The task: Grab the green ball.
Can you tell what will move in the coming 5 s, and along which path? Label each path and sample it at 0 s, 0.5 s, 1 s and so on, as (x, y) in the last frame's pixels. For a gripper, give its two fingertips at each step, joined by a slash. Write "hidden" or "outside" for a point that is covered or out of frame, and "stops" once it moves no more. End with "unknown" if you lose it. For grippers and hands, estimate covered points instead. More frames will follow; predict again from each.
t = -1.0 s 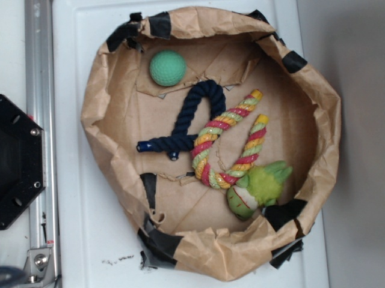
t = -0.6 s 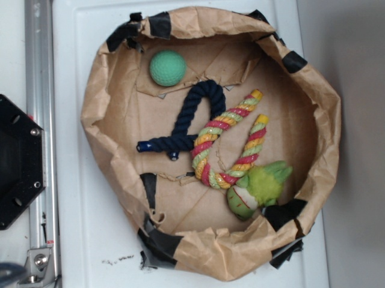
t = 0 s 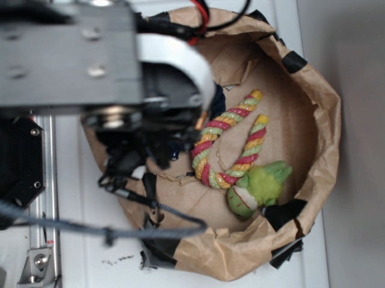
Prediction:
black robot gripper: (153, 123)/(159, 75) (175, 114)/(190, 69) (163, 97)/(178, 52) (158, 85)/(173, 41) (164, 83)/(177, 42) (165, 84)/(178, 46) (168, 78)/(177, 54) (206, 123)/(207, 99) (229, 135)/(226, 111) (181, 120)/(188, 76) (169, 119)/(180, 71)

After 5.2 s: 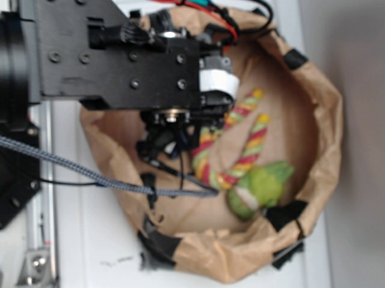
black robot gripper: (168, 120)/(180, 72) (164, 118)/(179, 73) (156, 93)/(174, 49) (162, 87)/(181, 46) (168, 81)/(188, 42) (166, 82)/(185, 43) (163, 84)/(183, 44) (165, 83)/(184, 44) (168, 84)/(187, 45) (169, 88)/(188, 49) (172, 86)/(189, 53)

